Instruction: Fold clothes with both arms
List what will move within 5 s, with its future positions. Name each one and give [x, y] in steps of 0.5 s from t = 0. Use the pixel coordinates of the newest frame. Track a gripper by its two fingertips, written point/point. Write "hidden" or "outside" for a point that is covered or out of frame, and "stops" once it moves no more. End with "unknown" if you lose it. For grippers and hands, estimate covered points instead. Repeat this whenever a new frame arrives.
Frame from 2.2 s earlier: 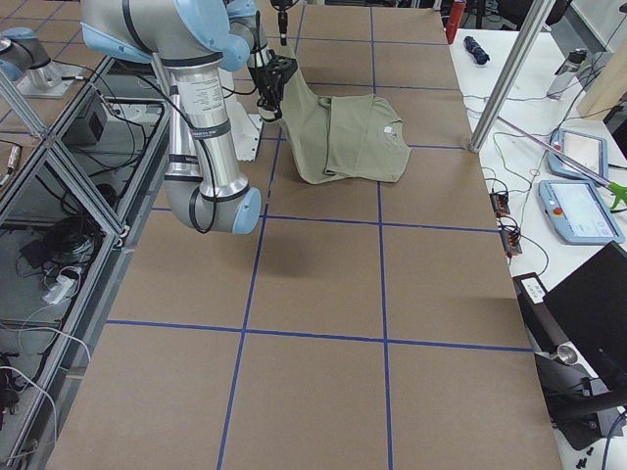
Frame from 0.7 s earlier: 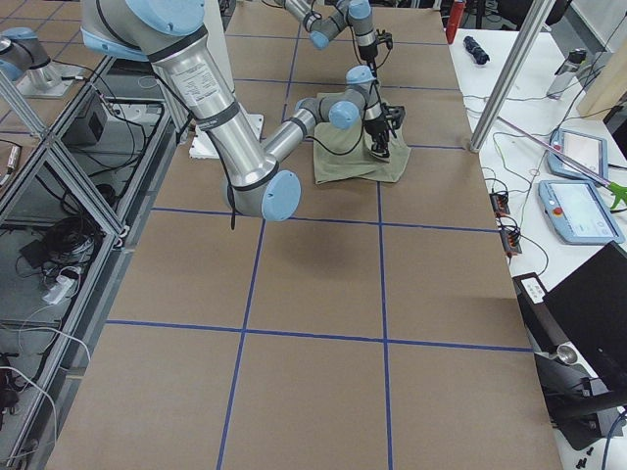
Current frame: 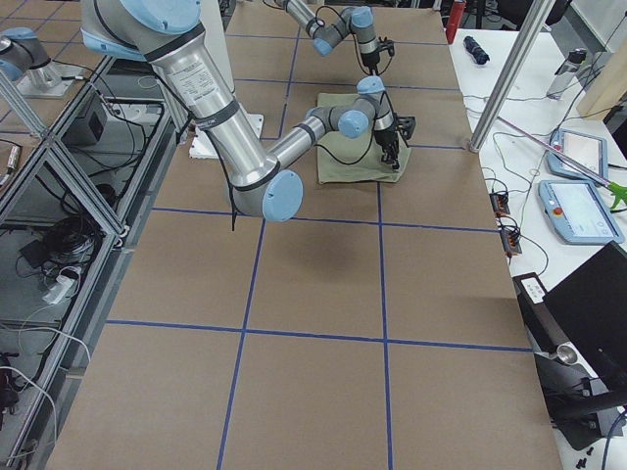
olive green shirt: [360, 139] [360, 139] [360, 139] [360, 139] [360, 139] [360, 139] [360, 138] [365, 132] [380, 119] [384, 117] [389, 115]
robot's left gripper: [377, 90]/[377, 90] [375, 82]/[374, 87] [350, 72]/[348, 81] [327, 88]/[326, 94] [323, 96]/[323, 99] [321, 100]/[321, 103] [321, 100]/[321, 100] [346, 85]/[345, 85] [394, 76]/[394, 77] [419, 77]/[419, 78] [419, 69]/[417, 78]
robot's right gripper: [396, 168]/[396, 169] [394, 161]/[391, 169] [389, 150]/[386, 167] [388, 149]/[386, 165] [389, 148]/[386, 165] [388, 148]/[386, 165] [389, 148]/[386, 165] [388, 148]/[385, 165] [387, 148]/[384, 165] [387, 147]/[384, 164] [383, 133]/[379, 150]

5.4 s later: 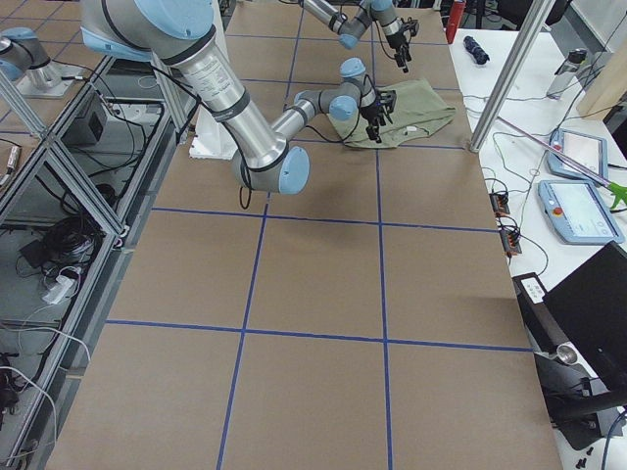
olive green shirt: [392, 114] [392, 114] [392, 114] [393, 114] [387, 117] [381, 121] [374, 125] [364, 130] [354, 136] stops
robot's right gripper: [383, 127]/[379, 143] [378, 136]/[373, 148] [373, 139]/[369, 150] [372, 141]/[369, 150] [370, 144]/[370, 144] [364, 141]/[364, 142] [325, 143]/[325, 143] [307, 149]/[307, 149] [308, 141]/[306, 149] [305, 134]/[309, 147] [303, 141]/[309, 152]

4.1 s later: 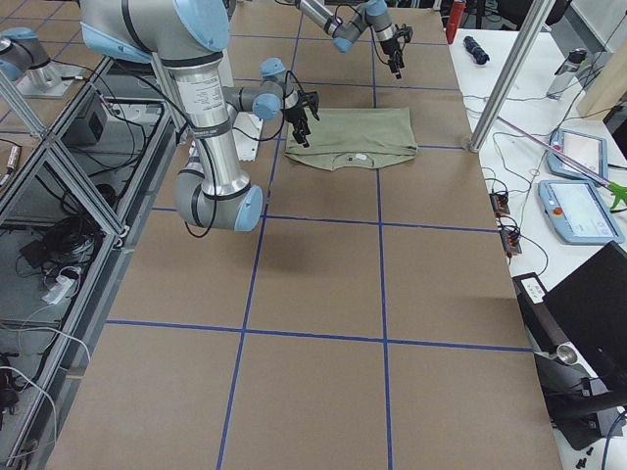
robot's right gripper: [308, 137]/[307, 147] [304, 136]/[309, 148] [304, 144]/[309, 152] [306, 147]/[308, 150] [304, 146]/[307, 150] [303, 146]/[306, 150] [305, 148]/[305, 148] [310, 148]/[310, 148] [306, 159]/[306, 159] [296, 159]/[296, 160] [306, 141]/[306, 153]

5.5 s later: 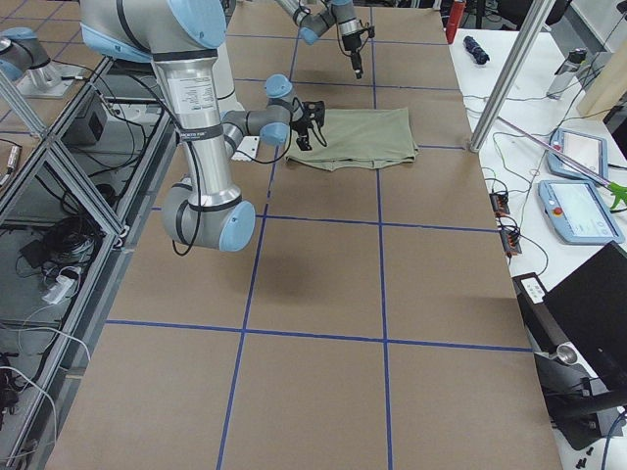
robot's left gripper: [361, 76]/[360, 80] [317, 87]/[318, 89] [298, 102]/[303, 104] [292, 109]/[297, 112] [291, 111]/[296, 113] [290, 112]/[294, 114] [291, 116]/[294, 117] stops
robot's right gripper: [312, 129]/[310, 149] [316, 132]/[311, 153] [317, 132]/[312, 153] [318, 132]/[312, 153] [318, 132]/[312, 153] [318, 132]/[312, 153] [318, 131]/[312, 153] [314, 128]/[305, 146] [307, 140]/[297, 157] [304, 144]/[293, 161] [304, 149]/[295, 163]

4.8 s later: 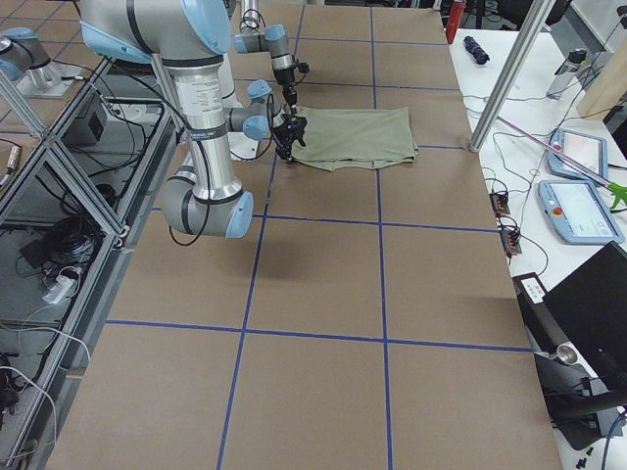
olive green shirt: [351, 137] [352, 137] [352, 137] [347, 135] [337, 132] [330, 131] [334, 132] [337, 133] [340, 133] stops
robot's left gripper: [294, 115]/[294, 115] [294, 115]/[294, 115] [294, 115]/[294, 115] [293, 110]/[294, 111] [278, 73]/[278, 74] [293, 70]/[293, 70] [323, 81]/[324, 81] [338, 93]/[338, 93] [347, 97]/[348, 98] [357, 97]/[357, 97] [361, 98]/[361, 99]
robot's right gripper: [304, 147]/[294, 162] [303, 151]/[296, 163] [301, 155]/[299, 159] [301, 148]/[300, 149] [287, 117]/[286, 119] [303, 114]/[302, 115] [332, 121]/[331, 122] [345, 128]/[345, 129] [359, 138]/[358, 139] [363, 138]/[362, 139] [367, 139]/[365, 144]

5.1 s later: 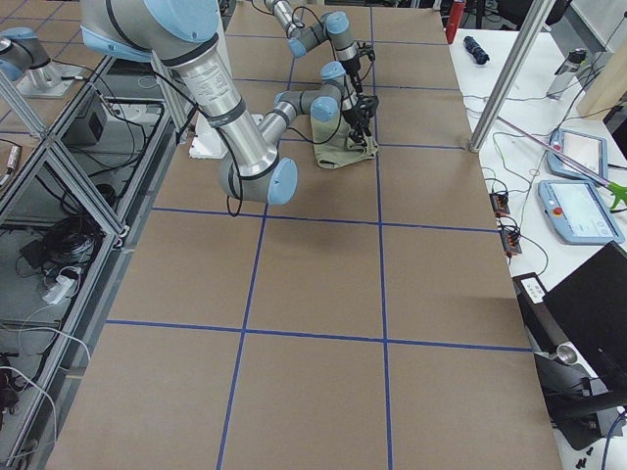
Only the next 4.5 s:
robot's left gripper: [361, 98]/[361, 100] [361, 88]/[362, 97] [362, 87]/[362, 97] [362, 87]/[362, 96] [362, 87]/[362, 96] [362, 87]/[362, 96] [360, 89]/[360, 99] [343, 100]/[343, 109] [323, 112]/[323, 120] [321, 114]/[321, 118]
robot's right gripper: [368, 139]/[366, 145] [371, 126]/[365, 142] [350, 129]/[346, 145] [344, 137]/[343, 151] [359, 140]/[359, 154] [386, 143]/[388, 155] [391, 133]/[393, 146] stops

